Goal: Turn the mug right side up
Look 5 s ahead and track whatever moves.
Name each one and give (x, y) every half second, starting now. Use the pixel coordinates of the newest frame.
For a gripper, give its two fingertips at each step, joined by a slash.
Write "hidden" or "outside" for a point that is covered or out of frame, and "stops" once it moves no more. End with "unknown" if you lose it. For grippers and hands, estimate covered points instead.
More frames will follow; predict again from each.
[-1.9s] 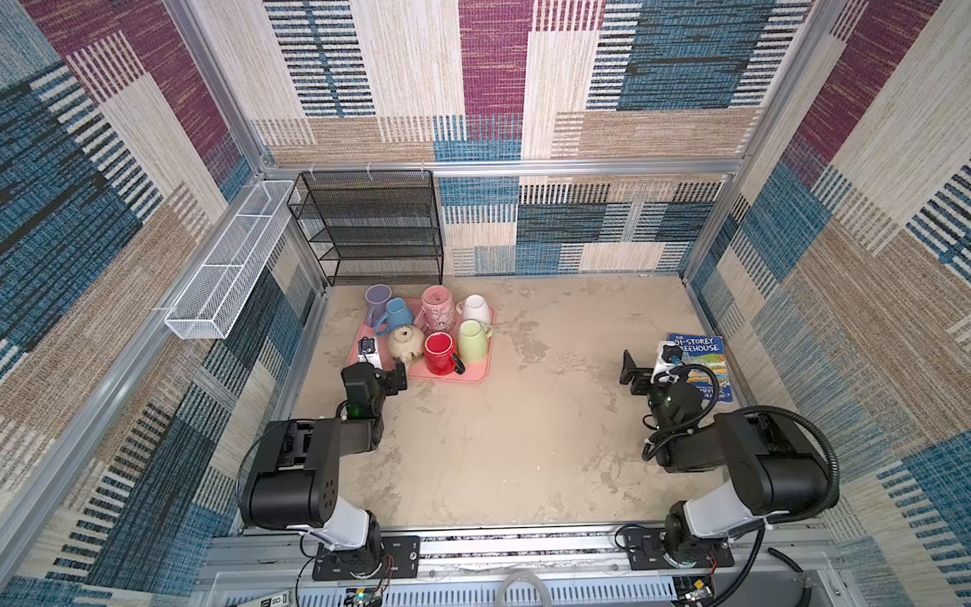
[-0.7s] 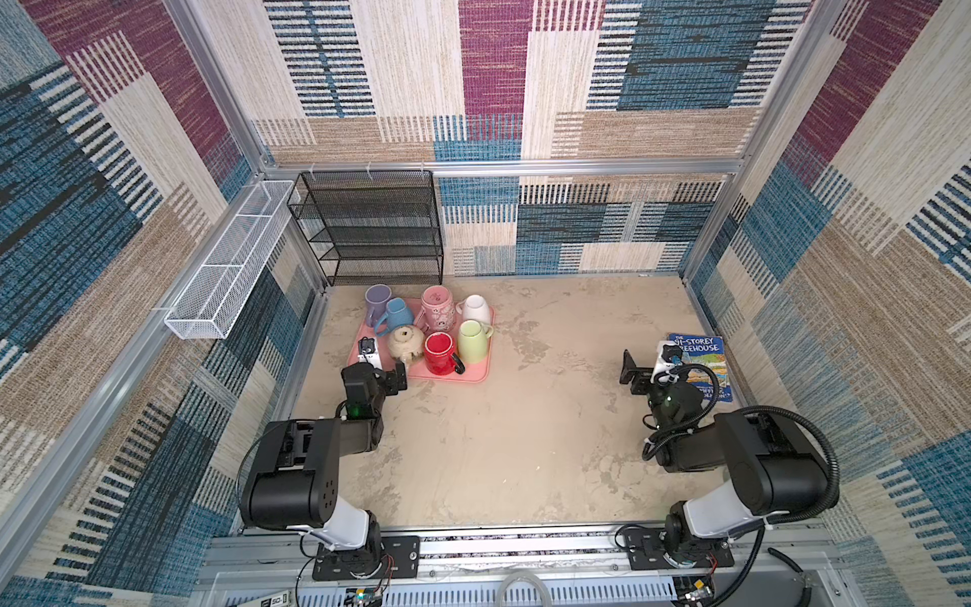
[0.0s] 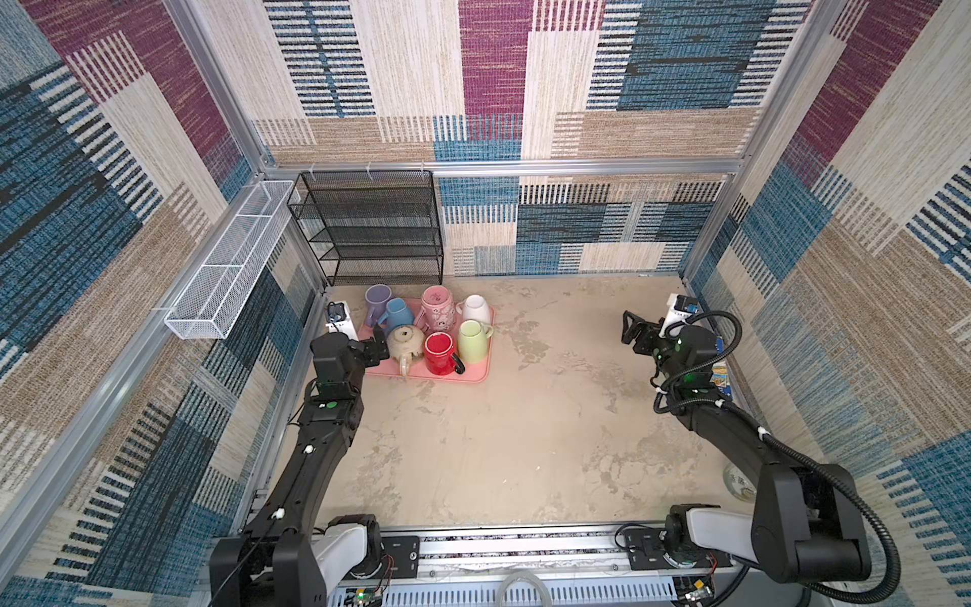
pink tray: (420, 340) (420, 340) (420, 340) (420, 340) (420, 340) (421, 341) (430, 344) (458, 351) (482, 355) stops
purple mug: (378, 305) (378, 305) (378, 305) (378, 305) (378, 305) (379, 305) (390, 306) (423, 307) (449, 307) stops
blue mug: (398, 316) (398, 316) (398, 316) (398, 316) (398, 316) (398, 316) (407, 317) (438, 321) (464, 323) stops
pink patterned mug: (437, 308) (437, 308) (437, 308) (437, 308) (437, 308) (438, 309) (448, 313) (479, 319) (505, 322) stops
white mug: (475, 311) (475, 311) (475, 311) (475, 311) (475, 311) (476, 313) (485, 319) (517, 329) (543, 332) stops
light green mug: (473, 340) (473, 340) (473, 340) (473, 340) (473, 340) (473, 343) (481, 349) (510, 359) (536, 363) stops
red mug: (440, 354) (440, 354) (440, 354) (440, 354) (440, 354) (440, 354) (447, 359) (475, 367) (502, 370) stops
beige teapot: (405, 344) (405, 344) (405, 344) (405, 344) (405, 344) (405, 345) (413, 348) (442, 353) (469, 355) stops
robot's left gripper: (334, 333)/(377, 326) (334, 347)/(375, 333) (344, 368)/(383, 352) (349, 373)/(385, 358) (349, 374)/(385, 359) (350, 375)/(385, 359) (353, 371)/(386, 357) (363, 369)/(386, 359) (384, 348)/(404, 343) (409, 329)/(423, 326) (422, 328)/(432, 327)
robot's right gripper: (625, 313)/(659, 320) (554, 305)/(575, 309) (506, 309)/(519, 313) (493, 308)/(501, 312) (488, 307)/(494, 309) (491, 310)/(494, 311) (502, 318)/(505, 318) (537, 331)/(539, 331) (565, 332)/(566, 332) stops

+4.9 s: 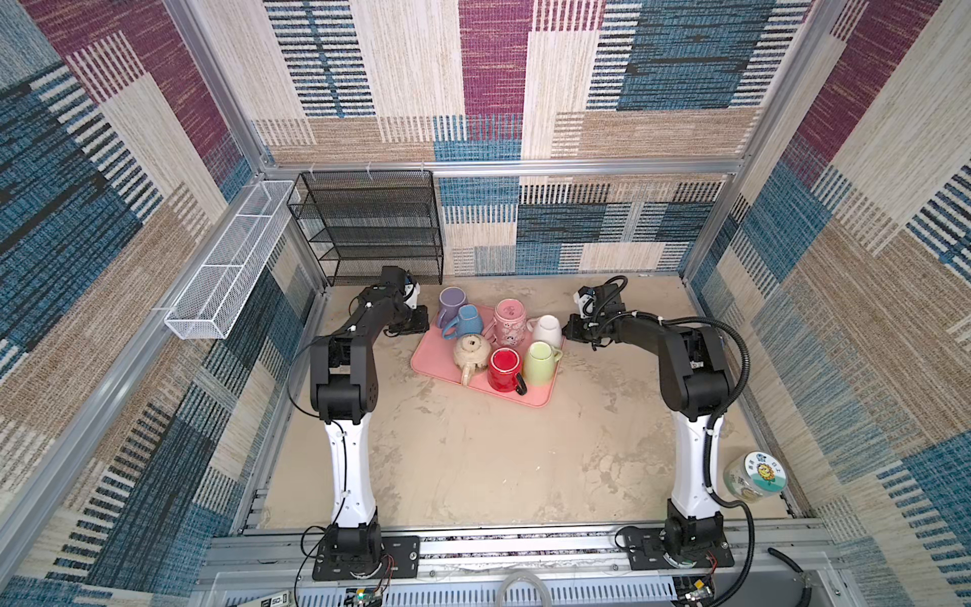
pink tray: (485, 355) (487, 359) (489, 363) (490, 367) (499, 390) (507, 411) (509, 426) (511, 436) stops
purple mug: (452, 307) (450, 313) (447, 320) (445, 326) (447, 352) (450, 374) (452, 387) (452, 396) stops
blue mug: (467, 322) (466, 328) (465, 335) (464, 341) (470, 368) (476, 393) (478, 405) (478, 414) stops
pink patterned mug: (508, 322) (508, 326) (508, 331) (508, 335) (514, 356) (520, 377) (524, 392) (525, 401) stops
white mug: (546, 332) (547, 335) (547, 337) (548, 340) (554, 358) (561, 376) (566, 393) (567, 402) stops
light green mug: (539, 363) (542, 366) (545, 369) (548, 372) (559, 392) (569, 413) (573, 432) (575, 442) stops
red mug: (505, 369) (509, 374) (512, 380) (516, 385) (528, 409) (538, 432) (541, 451) (543, 461) stops
beige teapot: (472, 354) (474, 360) (476, 367) (478, 373) (487, 401) (495, 427) (497, 442) (498, 452) stops
robot's left gripper: (420, 329)/(430, 328) (427, 330)/(434, 330) (428, 333)/(430, 333) (425, 356)/(427, 356) (429, 388)/(431, 388) (431, 413)/(433, 413) (432, 427)/(434, 426) (429, 433)/(432, 433) (416, 419)/(432, 415) (410, 396)/(435, 395) (419, 412)/(439, 415)
robot's right gripper: (561, 331)/(563, 332) (561, 331)/(563, 332) (561, 334)/(563, 334) (560, 336)/(561, 336) (563, 346)/(565, 347) (573, 371)/(574, 371) (579, 389)/(581, 389) (580, 393)/(583, 393) (585, 380)/(599, 384) (595, 352)/(615, 356) (565, 377)/(585, 376)

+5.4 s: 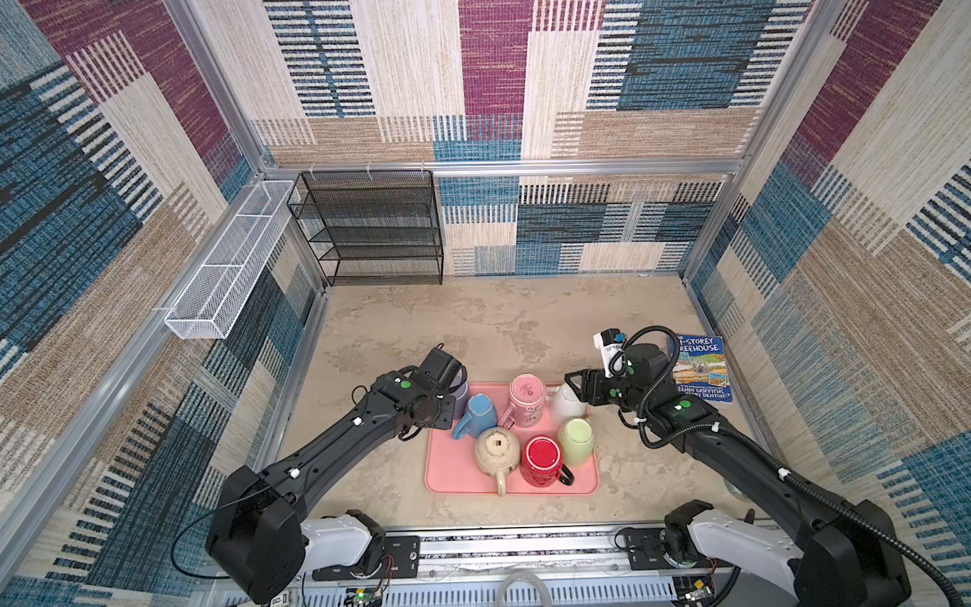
purple mug: (452, 396) (452, 396) (452, 396) (452, 396) (452, 395) (451, 387) (454, 376) (466, 363) (480, 351) (491, 338) (496, 330)
robot's left gripper: (426, 412)/(445, 414) (432, 409)/(450, 411) (438, 410)/(452, 412) (440, 413)/(450, 414) (439, 409)/(445, 410) (437, 403)/(443, 404) (436, 398)/(442, 399) (454, 388)/(460, 388) (475, 376)/(480, 376) (487, 362)/(491, 362) (490, 355)/(494, 354)
robot's right gripper: (565, 378)/(584, 376) (557, 379)/(575, 376) (559, 374)/(577, 371) (558, 373)/(574, 371) (556, 373)/(571, 370) (554, 374)/(567, 369) (544, 382)/(554, 376) (544, 398)/(549, 389) (545, 405)/(545, 392) (543, 395)/(541, 382) (535, 379)/(532, 369)

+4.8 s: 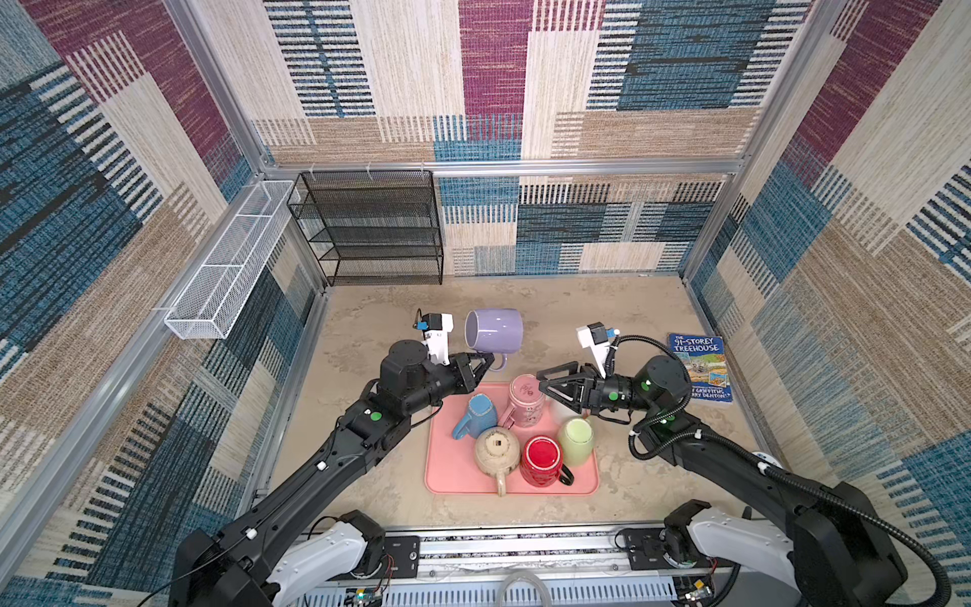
purple mug: (495, 332) (498, 326) (501, 319) (502, 316) (503, 318) (505, 321) (511, 325) (520, 323) (543, 312) (567, 309) (577, 305)
robot's left gripper: (488, 357)/(492, 356) (492, 351)/(496, 351) (498, 345)/(501, 345) (500, 344)/(503, 344) (502, 345)/(505, 344) (503, 349)/(506, 348) (492, 364)/(500, 363) (470, 369)/(492, 369) (433, 381)/(465, 383) (427, 388)/(460, 392) (429, 393)/(462, 398)
robot's right gripper: (540, 386)/(537, 376) (526, 369)/(522, 361) (514, 351)/(510, 346) (509, 346)/(506, 344) (508, 346)/(507, 345) (511, 350)/(510, 349) (518, 356)/(518, 355) (527, 352)/(528, 351) (549, 336)/(552, 336) (571, 331)/(576, 331) (578, 326)/(583, 326)

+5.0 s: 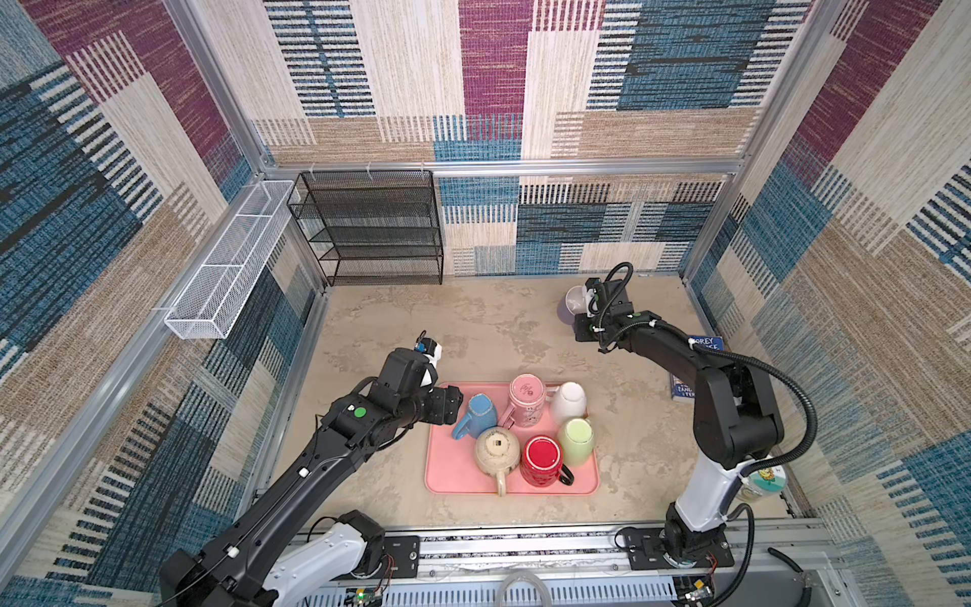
purple mug: (578, 305) (604, 313) stops
robot's left gripper: (429, 393)/(462, 398) (429, 395)/(462, 399) (431, 396)/(463, 401) (432, 397)/(463, 401) (432, 397)/(463, 402) (434, 403)/(459, 409) (447, 415)/(465, 424) (453, 418)/(468, 428) stops
robot's right gripper: (579, 326)/(583, 326) (604, 332)/(609, 332) (611, 339)/(616, 339) (609, 340)/(620, 341) (609, 336)/(628, 337) (585, 334)/(607, 332) (566, 351)/(585, 346) (566, 362)/(582, 353) stops

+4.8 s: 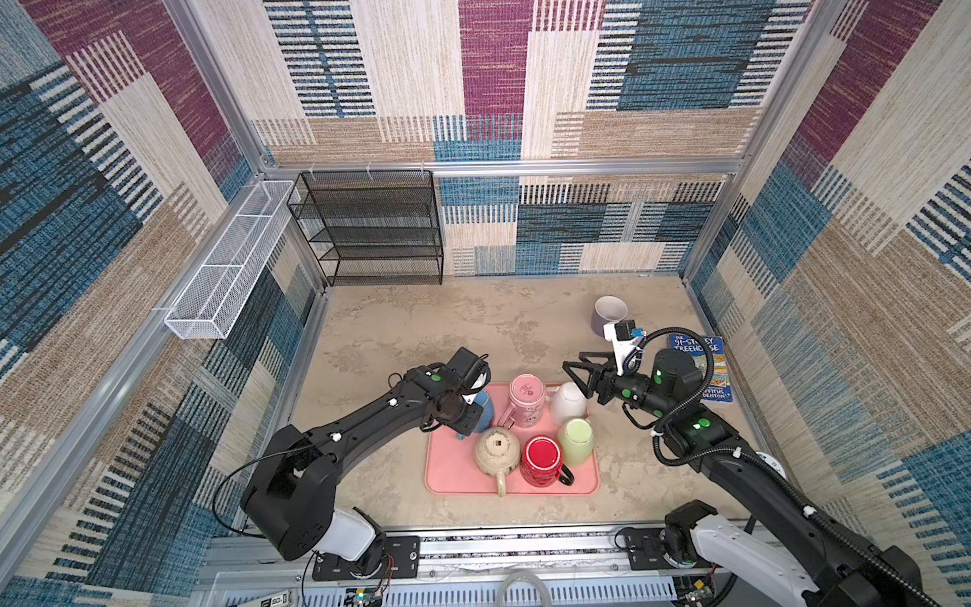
blue mug: (476, 411) (476, 410) (475, 408) (475, 408) (481, 392) (490, 371) (499, 351) (505, 332) (508, 318) stops
robot's left gripper: (460, 416)/(470, 422) (458, 417)/(468, 422) (458, 416)/(467, 420) (459, 415)/(465, 417) (456, 405)/(461, 408) (467, 388)/(473, 390) (486, 372)/(491, 373) (497, 351)/(501, 352) (502, 342)/(506, 342) stops
robot's right gripper: (563, 365)/(578, 356) (564, 365)/(579, 356) (564, 365)/(579, 356) (564, 365)/(579, 356) (560, 367)/(575, 359) (553, 382)/(563, 371) (553, 403)/(556, 386) (547, 394)/(543, 375) (537, 368)/(532, 355) (525, 352)/(521, 343) (518, 339)/(514, 334)

